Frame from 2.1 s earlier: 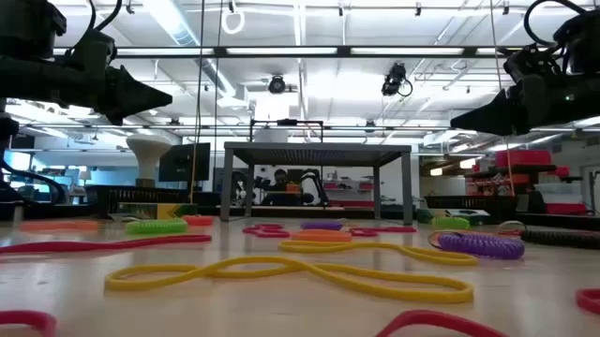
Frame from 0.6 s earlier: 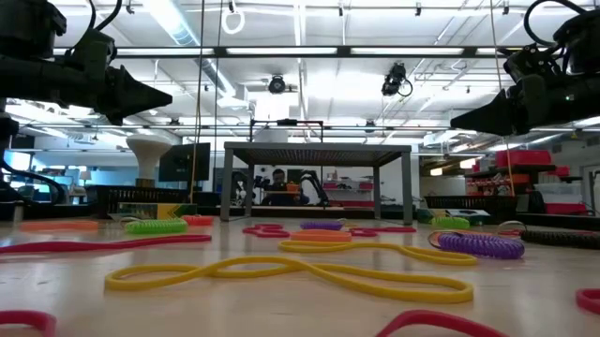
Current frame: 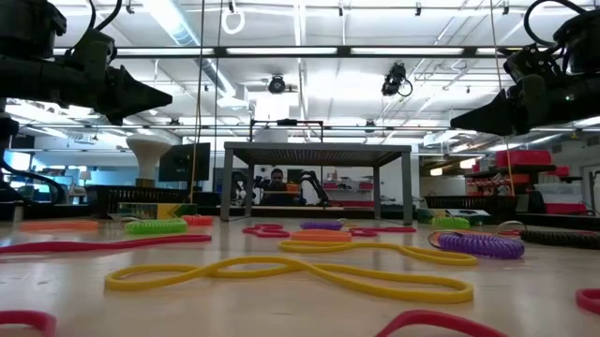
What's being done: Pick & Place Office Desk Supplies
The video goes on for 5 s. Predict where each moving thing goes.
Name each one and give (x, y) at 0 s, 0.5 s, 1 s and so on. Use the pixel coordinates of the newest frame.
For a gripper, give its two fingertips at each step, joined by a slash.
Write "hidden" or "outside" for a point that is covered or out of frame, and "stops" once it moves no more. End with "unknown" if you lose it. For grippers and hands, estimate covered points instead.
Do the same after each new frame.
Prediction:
robot's left gripper: (172, 102)/(172, 102) (172, 102)/(172, 102) (172, 100)/(172, 100) (168, 56)/(168, 55) (162, 27)/(162, 26) (194, 46)/(194, 46) (162, 94)/(162, 94) (152, 150)/(155, 150) (156, 187)/(162, 189) (147, 197)/(150, 199) (135, 192)/(135, 192)

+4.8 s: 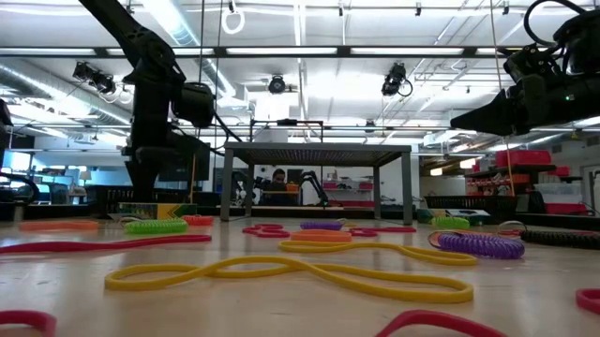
black plastic basket: (140, 201) (138, 180) (173, 113) (252, 108) (274, 127) (276, 132) stops
robot's left gripper: (140, 200)/(141, 200) (142, 171)/(143, 171) (170, 102)/(170, 102) (261, 100)/(260, 100) (274, 129)/(274, 129) (275, 132)/(275, 132) (271, 133)/(271, 133) (274, 132)/(274, 132) (274, 132)/(273, 132) (282, 111)/(282, 113) (318, 91)/(318, 91)

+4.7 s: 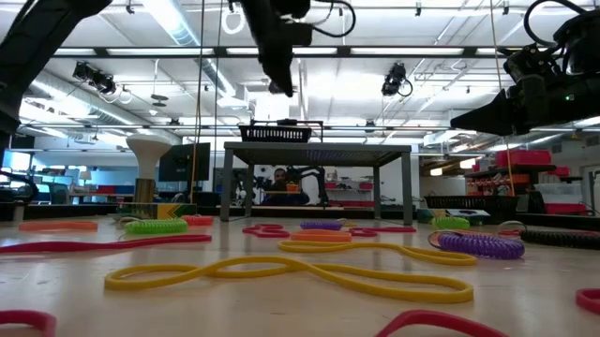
robot's left gripper: (293, 94)/(294, 92) (326, 86)/(326, 86) (285, 80)/(286, 80) (237, 87)/(237, 87) (224, 92)/(224, 92) (224, 94)/(224, 93) (223, 98)/(223, 98) (222, 105)/(222, 104) stops
robot's right gripper: (451, 124)/(451, 125) (451, 125)/(451, 125) (451, 125)/(451, 125) (450, 123)/(450, 123) (450, 116)/(450, 118) (453, 111)/(453, 111) (545, 104)/(545, 105) outside outside outside (448, 24)/(448, 25)

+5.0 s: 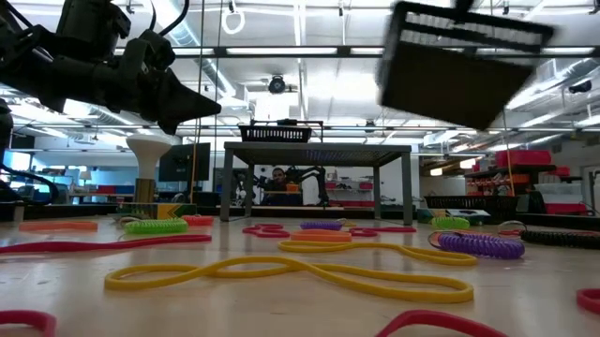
black plastic basket: (459, 64) (415, 93) (371, 122) (352, 134) stops
robot's left gripper: (221, 109)/(221, 109) (221, 111)/(221, 110) (221, 113)/(221, 113) (221, 113)/(221, 113) (221, 113)/(221, 113) (221, 113)/(221, 113) (221, 113)/(221, 113) (222, 112)/(222, 111) (222, 112)/(222, 111) (221, 116)/(221, 116) (224, 97)/(224, 96)
robot's right gripper: (448, 24)/(448, 25) (375, 80)/(375, 79) (355, 120)/(355, 120) (352, 129)/(352, 128) (346, 125)/(346, 121) (343, 124)/(344, 120) (347, 116)/(348, 113) (396, 129)/(396, 129) (389, 136)/(389, 136) (403, 126)/(403, 126) (451, 150)/(451, 151)

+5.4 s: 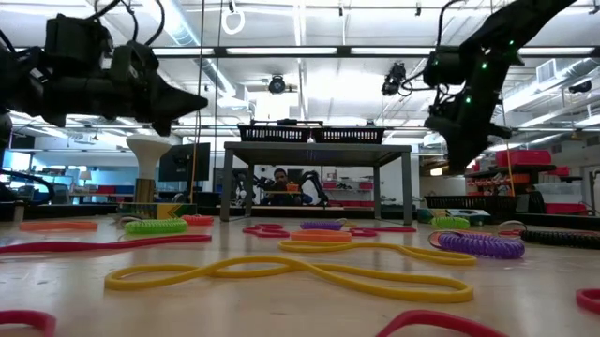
black plastic basket: (473, 209) (475, 209) (485, 199) (512, 150) (472, 102) (389, 98) (324, 117) (323, 119) (321, 121) stops
robot's right gripper: (452, 174)/(459, 174) (450, 198)/(459, 198) (459, 201)/(461, 200) (482, 134)/(483, 134) (487, 66)/(487, 66) (336, 76)/(336, 76) (320, 100)/(320, 100) (317, 107)/(317, 107) stops

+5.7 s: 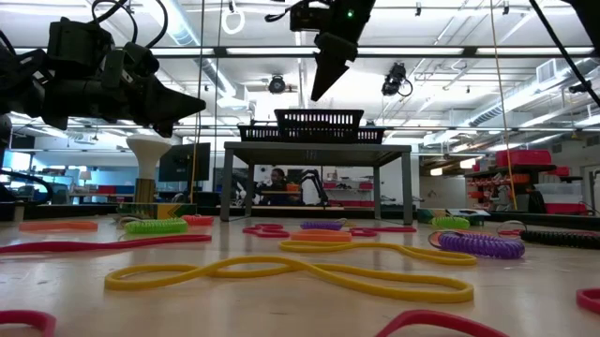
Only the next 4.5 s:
robot's left gripper: (206, 105)/(205, 105) (206, 105)/(205, 105) (206, 105)/(205, 105) (206, 105)/(205, 105) (206, 105)/(205, 105) (206, 97)/(206, 97) (215, 82)/(215, 81) (232, 99)/(231, 98) (201, 100)/(201, 100) (184, 113)/(184, 113)
robot's right gripper: (315, 102)/(315, 100) (333, 67)/(333, 67) (372, 65)/(372, 66) (386, 77)/(387, 77) (395, 88)/(395, 88) stops

